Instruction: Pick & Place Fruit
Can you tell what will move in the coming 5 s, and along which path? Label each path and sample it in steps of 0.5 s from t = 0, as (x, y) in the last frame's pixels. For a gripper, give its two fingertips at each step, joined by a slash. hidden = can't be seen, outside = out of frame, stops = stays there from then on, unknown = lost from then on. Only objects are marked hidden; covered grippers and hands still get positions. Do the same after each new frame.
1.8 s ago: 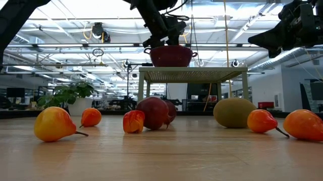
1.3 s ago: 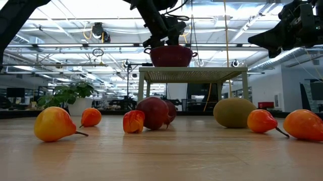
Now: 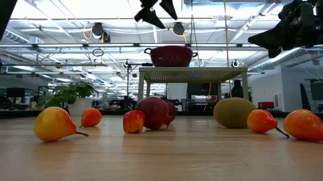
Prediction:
robot's left gripper: (165, 27)/(176, 18) (170, 5)/outside outside outside outside (185, 33)/(187, 29) (210, 43)/(220, 31) (214, 68)/(238, 48) (216, 70)/(243, 49) (228, 72)/(262, 45) (224, 77)/(255, 58)

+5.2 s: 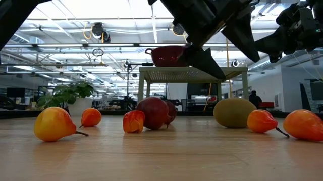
green-brown kiwi: (235, 113) (233, 113) (228, 112) (227, 111) (226, 106) (225, 100) (206, 42) hidden (171, 6) (166, 21) (168, 32)
robot's left gripper: (224, 77)/(254, 59) (222, 93)/(253, 82) (215, 111)/(244, 111) (215, 120)/(242, 123) (217, 121)/(239, 123) (221, 116)/(237, 115) (208, 44)/(221, 33) outside (170, 15)/(179, 10) (165, 29)/(172, 26) (169, 41)/(176, 37)

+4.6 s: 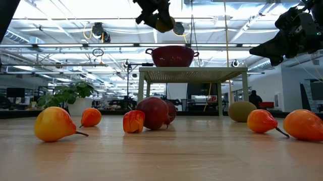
green-brown kiwi: (165, 24) (169, 34) (171, 43) (167, 47) (168, 49) (168, 50) (168, 50) hidden hidden hidden hidden
robot's left gripper: (165, 31)/(172, 28) (170, 44)/(177, 41) (168, 50)/(176, 47) (166, 52)/(174, 49) (164, 52)/(174, 49) (167, 50)/(176, 46) (166, 50)/(176, 47) (165, 51)/(177, 46) (163, 38)/(176, 32) (162, 13)/outside (165, 7)/outside

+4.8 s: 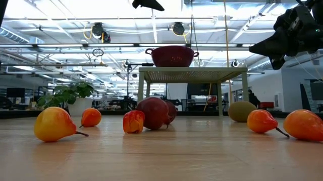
robot's left gripper: (164, 9)/outside (167, 4)/outside outside outside (184, 5)/outside (172, 7)/outside (132, 9)/outside (105, 6)/outside (88, 12)/outside (79, 16)/outside (75, 19)/(65, 1)
robot's right gripper: (250, 50)/(250, 50) (250, 50)/(250, 50) (250, 50)/(250, 50) (251, 49)/(251, 49) (252, 48)/(252, 48) (253, 44)/(253, 44) (250, 45)/(250, 45) (240, 37)/(240, 37) (229, 20)/(229, 20) (219, 18)/(219, 18) (228, 37)/(228, 37)

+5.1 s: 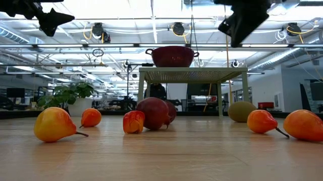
robot's right gripper: (234, 46)/(234, 46) (245, 65)/(245, 65) (244, 71)/(242, 71) (252, 69)/(242, 72) (250, 70)/(237, 73) (248, 70)/(234, 73) (248, 70)/(234, 73) (247, 70)/(235, 73) (249, 69)/(237, 73) (248, 69)/(235, 73) (213, 55)/(206, 61)

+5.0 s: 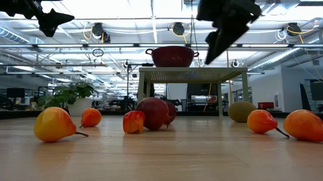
robot's right gripper: (215, 56)/(208, 62) (222, 60)/(211, 64) (238, 70)/(223, 73) (253, 95)/(235, 94) (245, 97)/(230, 92) (245, 97)/(230, 92) (244, 96)/(229, 92) (253, 101)/(235, 98) (249, 107)/(233, 100) (249, 113)/(234, 108) (255, 120)/(239, 114)

